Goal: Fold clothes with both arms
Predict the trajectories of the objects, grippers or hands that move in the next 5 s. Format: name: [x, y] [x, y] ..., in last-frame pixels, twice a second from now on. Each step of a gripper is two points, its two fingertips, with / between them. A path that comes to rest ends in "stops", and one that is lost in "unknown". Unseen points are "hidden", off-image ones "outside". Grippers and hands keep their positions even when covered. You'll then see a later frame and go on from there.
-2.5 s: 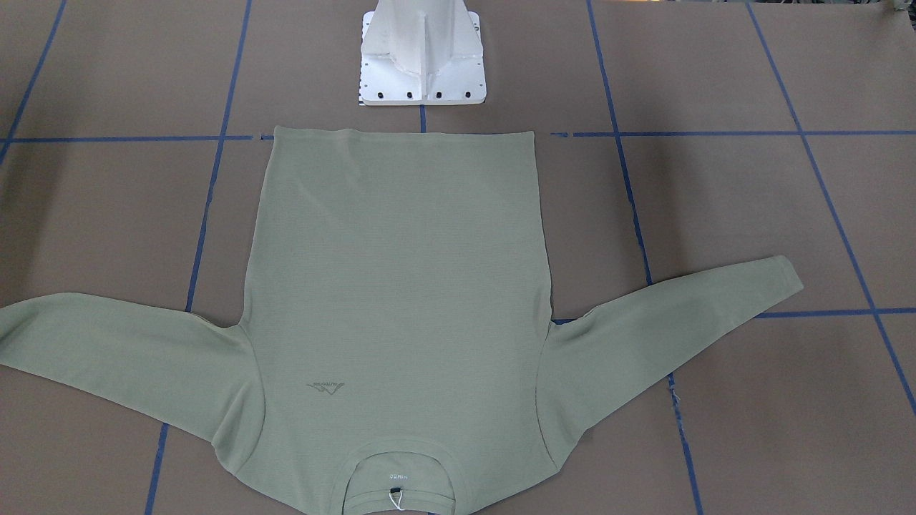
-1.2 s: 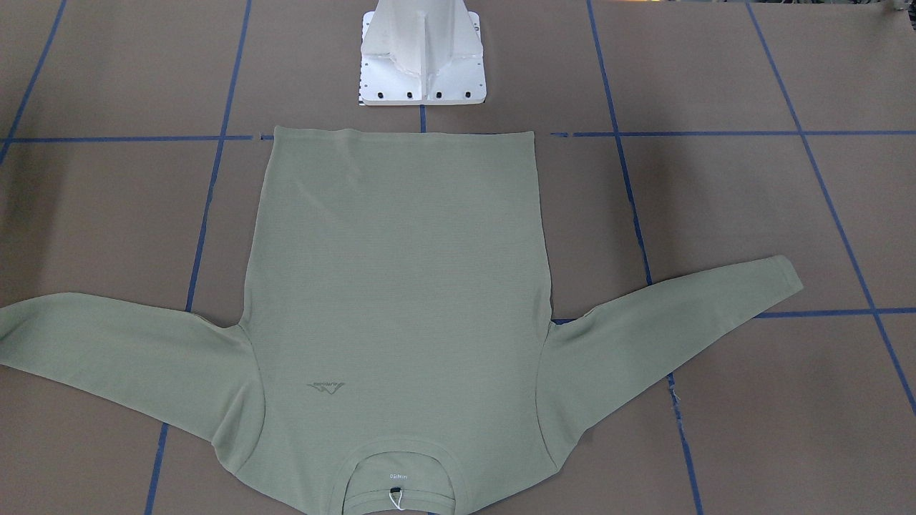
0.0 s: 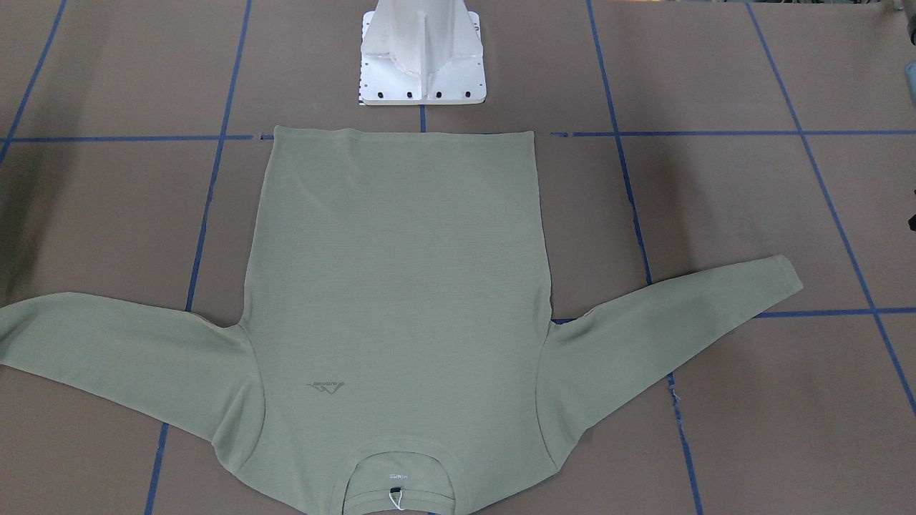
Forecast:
sage green long-sleeve shirt: [392, 336] [392, 336] [392, 336] [392, 336] [392, 336] [393, 336] [399, 336] [405, 336] [415, 336] [429, 335] [431, 334]
robot's right gripper: outside outside outside outside outside outside outside [27, 358]/[25, 358] [202, 375]/[200, 375] [450, 354]/[448, 355] [529, 316]/[527, 317]

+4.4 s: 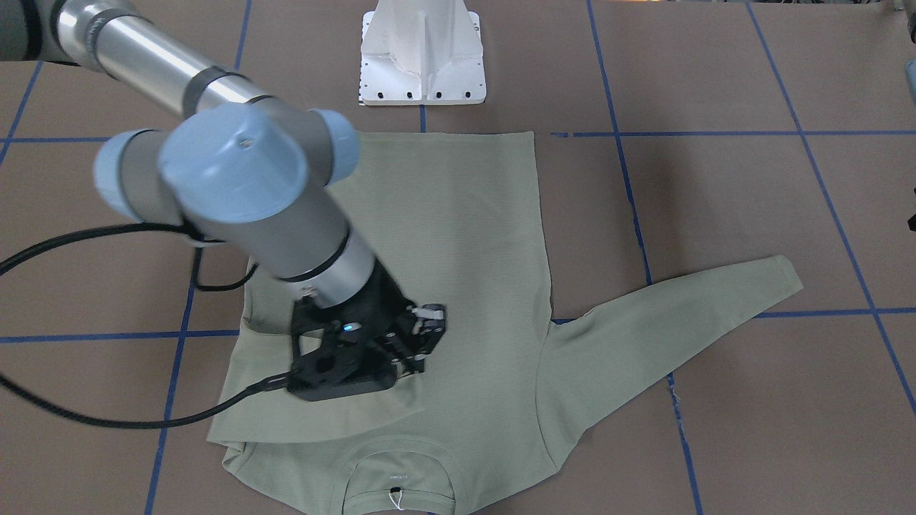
robot's left gripper: outside/[912, 229] outside/[912, 229] outside/[912, 230] outside/[912, 230] outside/[886, 238] [821, 253]/[777, 252] [817, 259]/[775, 266] [815, 273]/[774, 282] [811, 274]/[770, 282] [810, 267]/[770, 276] [793, 262]/[753, 270]
robot's right gripper: [397, 370]/[394, 371] [529, 316]/[526, 317] [537, 313]/[532, 314] [593, 281]/[546, 296] [523, 299]/[463, 309] [321, 321]/[259, 323] [159, 302]/[93, 306] [118, 282]/[53, 287] stops

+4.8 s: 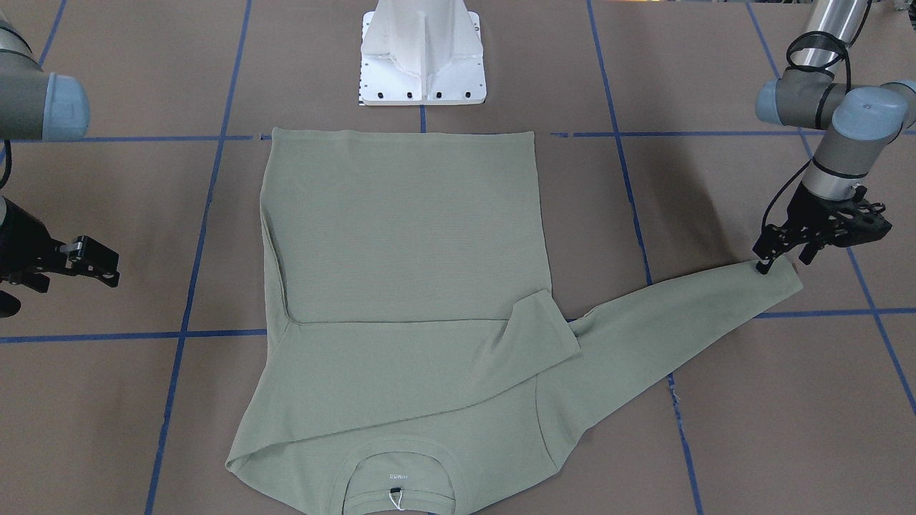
sage green long-sleeve shirt: [437, 333] [437, 333] [437, 333] [437, 333] [437, 333] [437, 333] [437, 333] [437, 333] [431, 334] [422, 334] [413, 335]
robot's left gripper: [803, 265]/[762, 273] [786, 257]/[749, 264] [788, 248]/[752, 255] [782, 256]/[747, 263] [785, 257]/[749, 264] [781, 260]/[755, 265] [772, 264]/[764, 266] [766, 266]/[764, 266] [742, 276]/[741, 276] [674, 314]/[672, 315] [572, 331]/[571, 331]
robot's right gripper: [115, 281]/[51, 286] [116, 280]/[51, 286] [116, 279]/[51, 285] [116, 279]/[51, 285] [117, 280]/[52, 286] [116, 279]/[51, 284] [115, 279]/[50, 284] [115, 279]/[50, 285] [105, 268]/[41, 274] [60, 234]/outside [25, 215]/outside

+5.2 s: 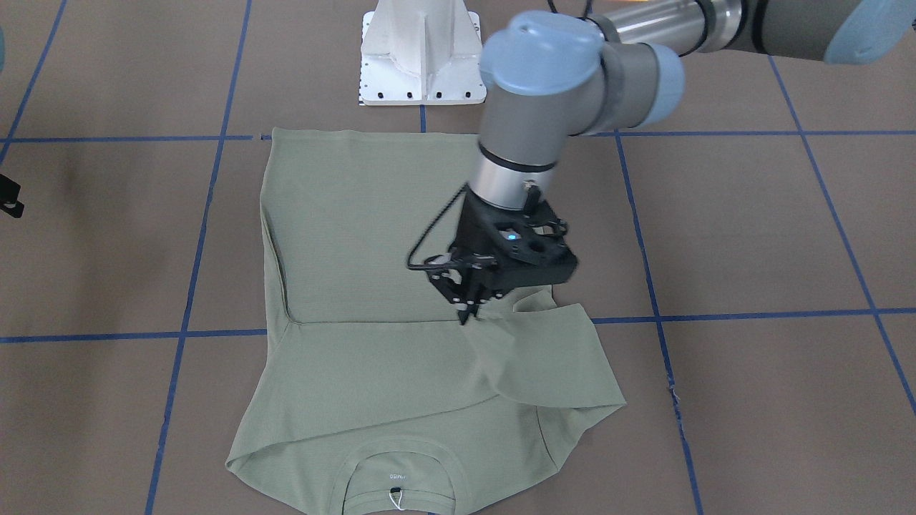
robot's left gripper: [474, 322]/[472, 322] [342, 259]/[340, 259] [313, 261]/[311, 261] [272, 242]/[261, 241] [304, 240]/[249, 230] [395, 239]/[337, 226] [506, 219]/[451, 203] [570, 197]/[516, 181] stops
robot's right gripper: [20, 213]/outside [17, 213]/outside [17, 213]/outside [20, 214]/outside [28, 212]/outside [60, 212]/[2, 214] [152, 176]/[101, 176] [254, 144]/[207, 140] [291, 144]/[247, 140] [298, 143]/[255, 139] [299, 144]/[260, 140]

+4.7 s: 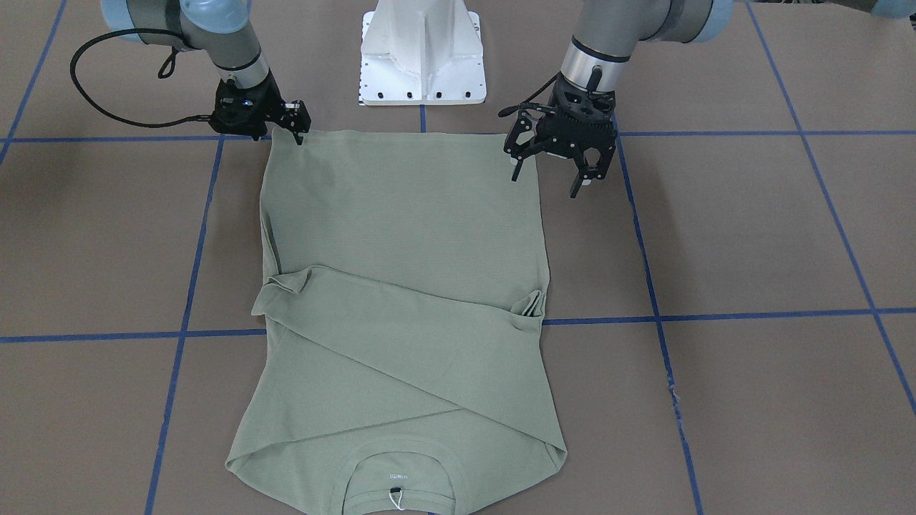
robot's left gripper: [569, 196]/[516, 181] [568, 196]/[515, 180] [568, 196]/[515, 180] [569, 197]/[516, 181] [562, 193]/[511, 185] [533, 155]/[489, 155] [550, 151]/[508, 154] [546, 144]/[506, 146] [542, 140]/[506, 143] [529, 143]/[518, 144] [517, 121]/[515, 121]
robot's right gripper: [300, 142]/[258, 139] [298, 145]/[260, 141] [288, 147]/[269, 145] [282, 145]/[280, 145] [288, 137]/[287, 137] [287, 138]/[286, 138] [286, 141]/[285, 140] stops

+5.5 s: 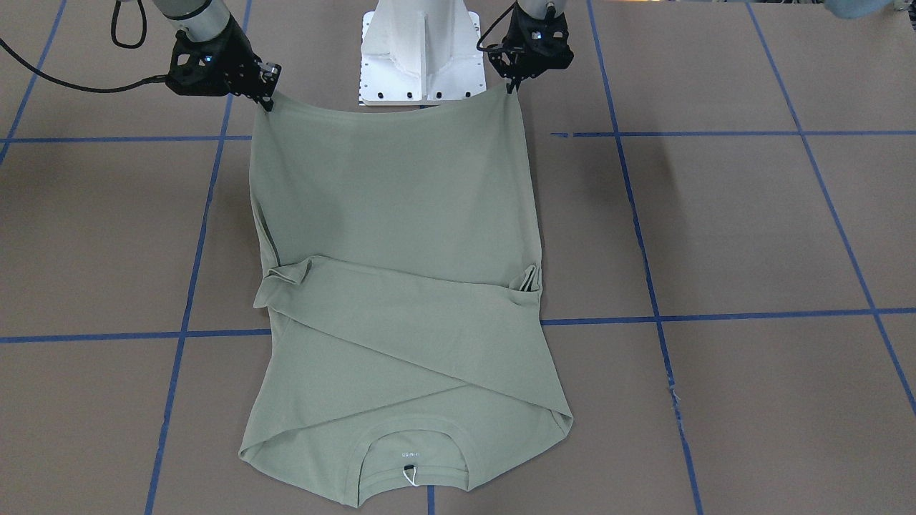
sage green long-sleeve shirt: [402, 298] [394, 225] [395, 244] [396, 273] [397, 298] [398, 302] [400, 307] stops
robot's left gripper: [508, 85]/[507, 85] [503, 30]/[501, 29] [502, 55]/[501, 54] [537, 161]/[535, 161] [554, 258]/[552, 258] [555, 324]/[553, 324] [557, 342]/[555, 342] [570, 358]/[568, 358] [564, 358]/[562, 358] [557, 353]/[554, 354] [578, 346]/[531, 350]
robot's right gripper: [269, 100]/[267, 100] [255, 40]/[253, 40] [241, 101]/[240, 101] [223, 187]/[221, 187] [215, 293]/[213, 293] [223, 349]/[221, 349] [229, 362]/[227, 362] [235, 367]/[234, 367] [239, 374]/[237, 373] [241, 377]/[238, 376] [267, 365]/[226, 356]

